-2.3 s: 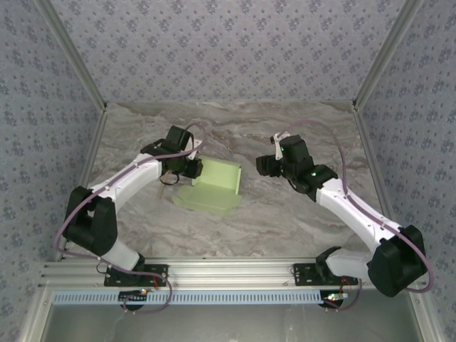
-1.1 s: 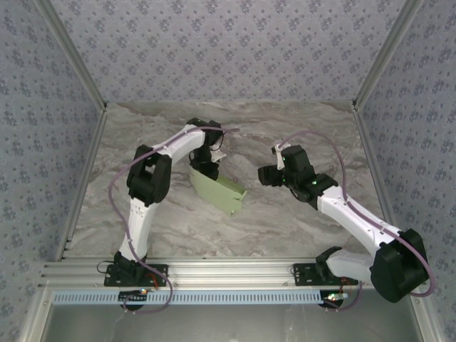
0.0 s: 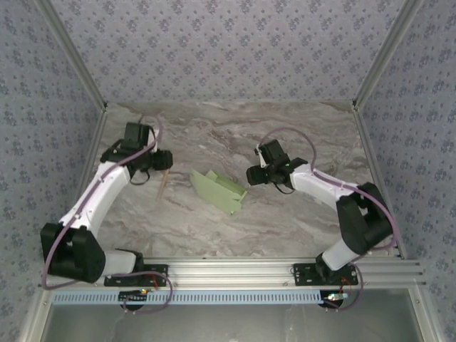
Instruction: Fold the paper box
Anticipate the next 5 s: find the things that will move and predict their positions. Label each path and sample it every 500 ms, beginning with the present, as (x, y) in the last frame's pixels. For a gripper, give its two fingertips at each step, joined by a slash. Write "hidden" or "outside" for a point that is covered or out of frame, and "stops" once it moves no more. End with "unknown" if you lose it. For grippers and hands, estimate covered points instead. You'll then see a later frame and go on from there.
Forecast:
light green paper box: (218, 192) (218, 192) (213, 190) (210, 190) (210, 190) (208, 184) (215, 181) (221, 180) stops
robot's left gripper: (158, 160)/(169, 160) (164, 197)/(174, 194) (165, 195)/(174, 192) (166, 194)/(176, 191) (166, 197)/(176, 194) (167, 196)/(176, 194) (168, 197)/(177, 194) stops
robot's right gripper: (252, 176)/(267, 173) (243, 189)/(257, 184) (236, 201)/(249, 196) (233, 191)/(243, 189) (233, 192)/(236, 191) (237, 189)/(239, 189) (242, 187)/(246, 186) (239, 188)/(251, 185) (244, 185)/(253, 184) (244, 184)/(249, 184) (245, 186)/(248, 185)

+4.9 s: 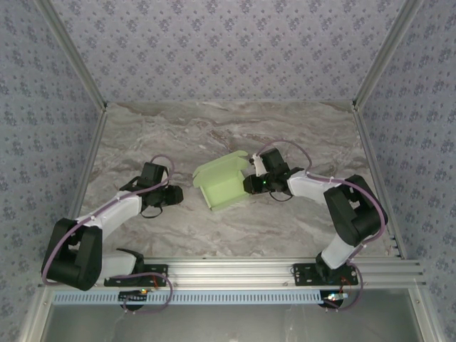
light green paper box: (222, 180) (222, 180) (224, 179) (224, 178) (224, 178) (224, 178) (232, 176) (246, 169) stops
robot's left gripper: (171, 198)/(180, 196) (171, 197)/(180, 196) (171, 197)/(180, 196) (171, 198)/(180, 196) (171, 196)/(180, 194) (188, 199)/(195, 197) (199, 192)/(204, 190) (215, 174)/(221, 173) (200, 172)/(207, 169) (162, 172)/(173, 168) (159, 181)/(171, 177)
robot's right gripper: (245, 186)/(248, 185) (246, 186)/(248, 186) (248, 185)/(249, 184) (247, 182)/(253, 181) (245, 185)/(256, 182) (253, 181)/(265, 180) (251, 181)/(261, 182) (259, 179)/(268, 181) (263, 177)/(274, 180) (261, 179)/(273, 178) (256, 180)/(268, 178)

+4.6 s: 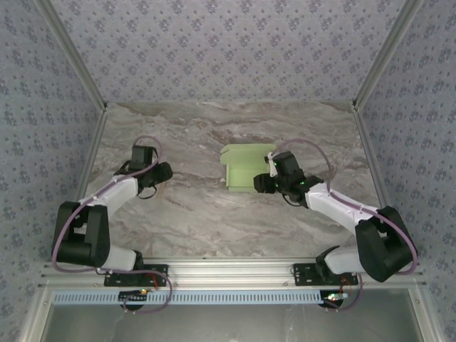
thin orange stick: (164, 184) (164, 184) (164, 184) (182, 179) (207, 171) hidden hidden (249, 177) stops
robot's left gripper: (156, 176)/(168, 171) (160, 180)/(171, 177) (164, 181)/(169, 180) (174, 177)/(177, 177) (229, 171)/(232, 174) (252, 172)/(253, 175) (250, 174)/(251, 177) (249, 170)/(252, 178) (223, 158)/(232, 168) (201, 151)/(212, 160) (216, 150)/(224, 160)
robot's right gripper: (257, 181)/(270, 179) (256, 180)/(269, 178) (258, 178)/(271, 176) (268, 175)/(281, 175) (285, 168)/(298, 170) (297, 175)/(309, 179) (297, 174)/(309, 179) (292, 176)/(305, 179) (281, 166)/(293, 164) (272, 161)/(282, 153) (271, 158)/(278, 150)

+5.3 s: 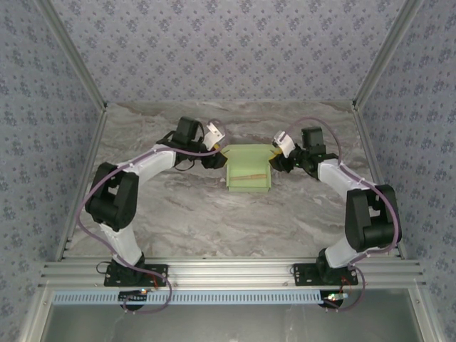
light green paper box: (249, 167) (249, 167) (249, 166) (250, 163) (250, 161) (249, 160) (248, 158) (247, 159) (247, 161) (247, 164) (246, 166)
thin orange stick: (249, 177) (249, 177) (249, 177) (249, 172) (250, 168) (249, 165) (247, 166) (247, 172) (247, 175) (247, 178) (247, 179)
robot's left gripper: (221, 152)/(227, 159) (224, 156)/(228, 160) (226, 154)/(229, 156) (229, 151)/(229, 151) (229, 151)/(229, 151) (228, 149)/(228, 149) (226, 149)/(226, 149) (224, 151)/(224, 151) (225, 155)/(225, 155) (223, 157)/(223, 157) (223, 159)/(223, 159)
robot's right gripper: (269, 159)/(275, 153) (269, 158)/(273, 154) (270, 158)/(272, 155) (270, 154)/(271, 153) (270, 153)/(270, 153) (268, 149)/(269, 149) (266, 145)/(266, 145) (264, 147)/(265, 147) (264, 151)/(265, 151) (264, 153)/(264, 153) (264, 156)/(264, 156)

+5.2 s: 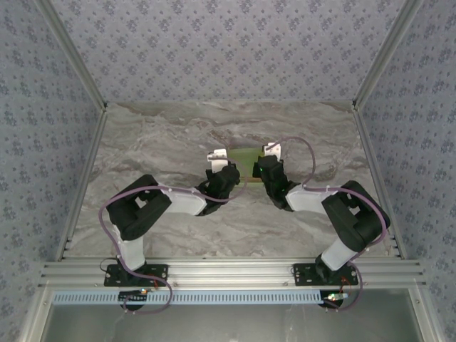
light green paper box: (246, 167) (245, 170) (243, 172) (242, 172) (243, 171) (243, 170) (242, 172) (241, 175) (242, 179) stops
robot's left gripper: (223, 159)/(223, 159) (223, 161)/(223, 161) (221, 164)/(221, 164) (221, 164)/(221, 164) (223, 162)/(223, 162) (222, 163)/(222, 163) (221, 166)/(221, 166) (219, 169)/(219, 169) (220, 172)/(220, 172) stops
robot's right gripper: (264, 156)/(264, 156) (263, 158)/(264, 158) (262, 161)/(263, 161) (261, 161)/(262, 161) (263, 158)/(263, 158) (262, 158)/(262, 158) (261, 161)/(262, 161) (260, 163)/(261, 163) (260, 167)/(262, 167) (261, 173)/(267, 172) (263, 173)/(272, 173)

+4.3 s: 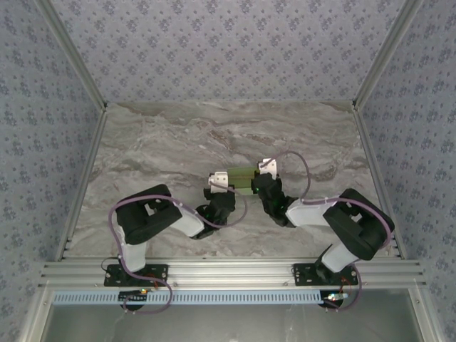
robot's left gripper: (220, 174)/(220, 174) (219, 175)/(219, 175) (219, 175)/(219, 175) (219, 175)/(219, 175) (219, 175)/(219, 175) (219, 180)/(222, 180) (213, 185)/(222, 185) (207, 190)/(220, 192) (201, 194)/(217, 199) (197, 180)/(212, 181) (208, 182)/(223, 184)
robot's right gripper: (260, 170)/(264, 170) (261, 174)/(269, 173) (268, 173)/(279, 172) (260, 148)/(274, 146) (247, 157)/(260, 153) (247, 170)/(259, 166) (247, 175)/(259, 171) (248, 174)/(260, 170) (248, 174)/(260, 170) (247, 177)/(259, 172) (248, 180)/(260, 176)

